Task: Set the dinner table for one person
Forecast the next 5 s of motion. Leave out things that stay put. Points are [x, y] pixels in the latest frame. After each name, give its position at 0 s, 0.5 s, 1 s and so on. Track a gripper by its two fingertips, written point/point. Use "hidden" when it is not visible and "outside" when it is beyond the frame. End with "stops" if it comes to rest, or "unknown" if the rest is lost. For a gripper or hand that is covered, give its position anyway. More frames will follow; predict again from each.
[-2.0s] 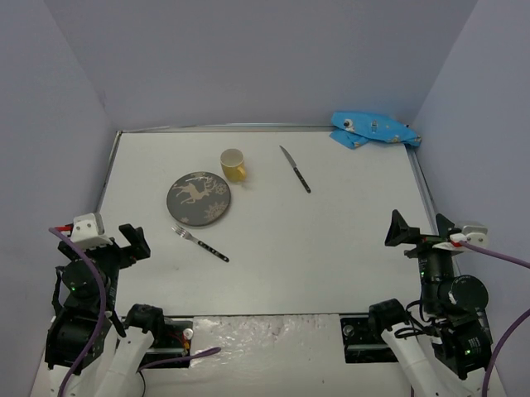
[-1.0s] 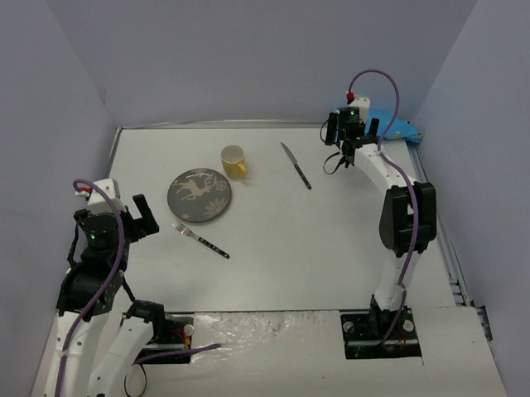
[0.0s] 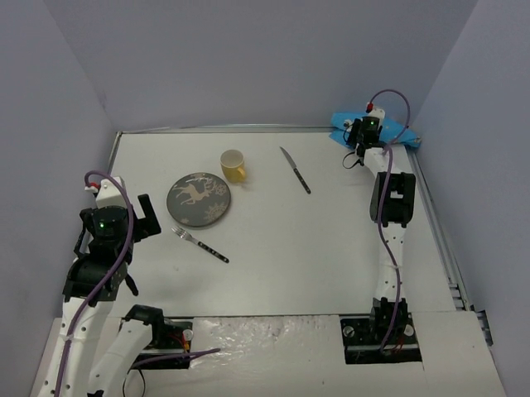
blue patterned cloth placemat: [373, 130] [369, 137] [355, 188] [332, 230] [317, 198] [295, 244] [296, 251] [296, 251] [296, 251] [303, 246] [321, 216]
robot's left gripper: [112, 223]/[150, 213] [113, 223]/[150, 213] [133, 218]/[168, 211] [147, 224]/[180, 219] [140, 203]/[175, 200] [163, 223]/[194, 219] [198, 220]/[227, 216] [216, 227]/[241, 225] [231, 225]/[234, 225] [231, 211]/[233, 211] [221, 193]/[223, 193]
robot's right gripper: [352, 139]/[364, 142] [364, 139]/[365, 139] [367, 161]/[368, 162] [329, 192]/[330, 192] [335, 144]/[336, 143] [358, 221]/[365, 224] [355, 210]/[379, 221] [356, 215]/[377, 228] [354, 220]/[365, 227] [376, 208]/[377, 208] [428, 190]/[429, 191]

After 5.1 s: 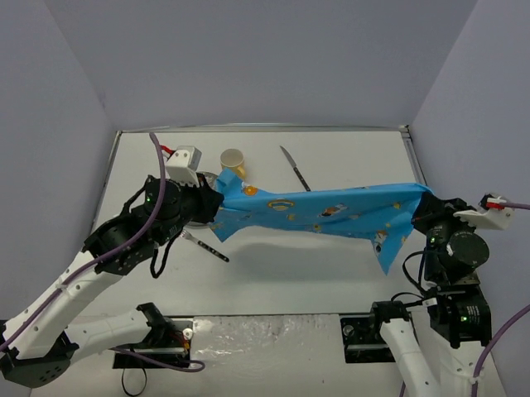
blue patterned cloth placemat: [323, 212] [292, 274] [290, 279] [290, 279] [290, 279] [301, 269] [327, 249] stops
robot's left gripper: [220, 195]/[222, 195] [231, 227]/[238, 227] [226, 220]/[248, 220] [215, 223]/[237, 222] [211, 223]/[234, 222] [210, 222]/[233, 221] [220, 215]/[242, 214] [230, 219]/[250, 218] [246, 223]/[265, 224] [255, 223]/[272, 224] [255, 222]/[271, 223]
robot's right gripper: [427, 192]/[429, 193] [389, 215]/[398, 222] [364, 222]/[385, 235] [360, 226]/[378, 238] [366, 227]/[370, 229] [375, 219]/[376, 220] [406, 187]/[407, 188] [397, 188]/[405, 192] [405, 206]/[427, 224] [407, 233]/[425, 254] [402, 237]/[405, 239]

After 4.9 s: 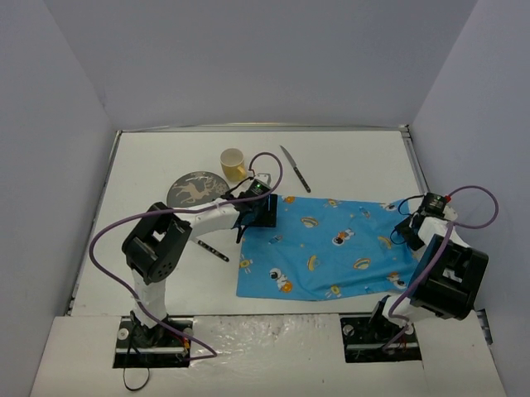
blue patterned cloth placemat: [328, 249] [331, 243] [331, 241] [331, 241] [331, 241] [331, 241] [331, 241] [331, 241] [331, 240] [330, 238] [327, 244]
robot's left gripper: [255, 222]/[272, 223] [251, 224]/[267, 224] [248, 226]/[264, 226] [249, 228]/[268, 231] [287, 258]/[303, 273] [291, 263]/[304, 276] [269, 248]/[285, 258] [248, 230]/[265, 235] [241, 215]/[258, 215] [251, 211]/[253, 211] [249, 214]/[251, 214]
robot's right gripper: [401, 234]/[409, 244] [412, 209]/[414, 210] [406, 205]/[426, 221] [384, 205]/[402, 219] [375, 193]/[396, 208] [376, 195]/[397, 209] [375, 195]/[394, 205] [377, 191]/[396, 200] [380, 188]/[400, 197] [394, 194]/[396, 195] [394, 216]/[395, 217]

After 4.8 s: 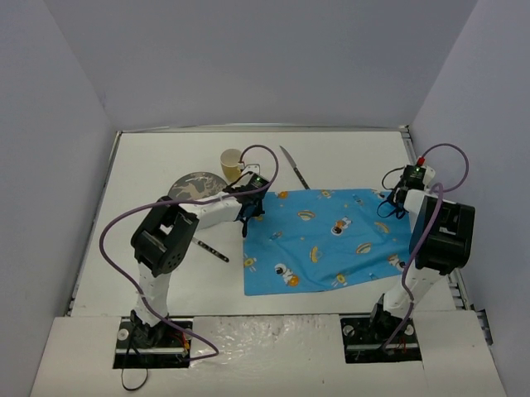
blue patterned cloth placemat: [330, 240] [323, 249] [320, 254] [320, 254] [319, 257] [317, 240] [319, 209] [323, 204] [330, 232] [333, 248] [338, 221]
robot's left gripper: [251, 211]/[253, 211] [246, 217]/[248, 217] [246, 217]/[247, 217] [246, 217]/[247, 217] [246, 217]/[247, 217] [238, 207]/[240, 207] [231, 192]/[233, 192] [218, 183]/[220, 183] [238, 209]/[240, 209] [246, 223]/[248, 223] [247, 200]/[249, 200]
robot's right gripper: [396, 203]/[397, 204] [395, 220]/[398, 223] [385, 209]/[403, 220] [384, 206]/[402, 216] [390, 206]/[392, 207] [405, 184]/[406, 184] [429, 162]/[430, 163] [443, 147]/[444, 148] [460, 170]/[461, 171] [416, 204]/[417, 205] [434, 176]/[435, 178]

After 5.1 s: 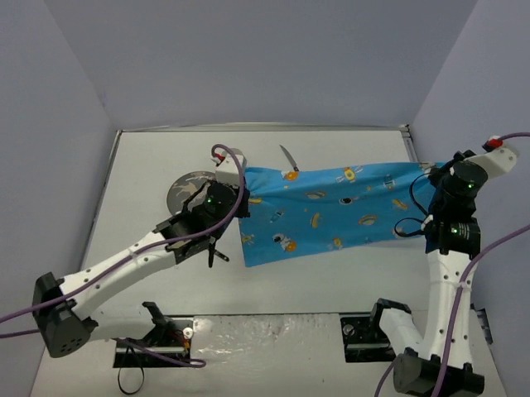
blue patterned cloth placemat: [340, 210] [344, 229] [338, 257] [333, 265] [335, 257] [335, 256] stops
robot's left gripper: [246, 192]/[247, 192] [251, 210]/[253, 211] [252, 208]/[253, 208] [253, 226]/[254, 225] [249, 220]/[255, 219] [240, 197]/[266, 197] [252, 217]/[275, 220] [263, 216]/[285, 218] [264, 217]/[286, 216] [263, 217]/[286, 217] [244, 196]/[273, 197]
robot's right gripper: [450, 165]/[452, 166] [481, 180]/[482, 181] [442, 193]/[443, 194] [413, 205]/[415, 206] [402, 190]/[415, 197] [394, 180]/[417, 195] [379, 209]/[396, 225] [388, 201]/[404, 218] [394, 194]/[411, 212] [388, 176]/[410, 191] [367, 199]/[388, 218]

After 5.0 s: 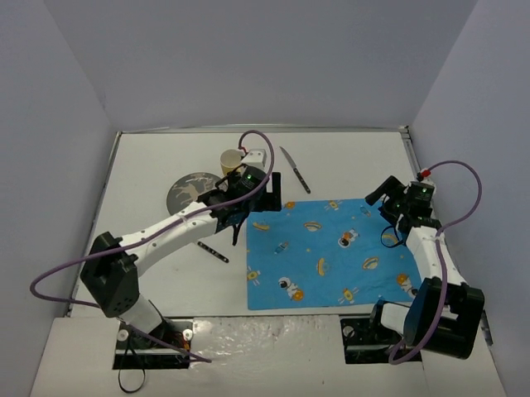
robot's left gripper: [247, 196]/[276, 197] [190, 217]/[221, 212] [171, 227]/[200, 217] [169, 233]/[196, 219] [173, 230]/[197, 213] [166, 222]/[191, 206] [152, 215]/[169, 196] [164, 214]/[176, 197] [172, 206]/[180, 194] [176, 204]/[181, 195] [181, 205]/[181, 203]
robot's right gripper: [368, 197]/[389, 215] [361, 214]/[382, 232] [364, 215]/[385, 233] [365, 214]/[387, 232] [360, 174]/[382, 184] [303, 189]/[323, 189] [292, 200]/[312, 196] [290, 209]/[308, 202] stops

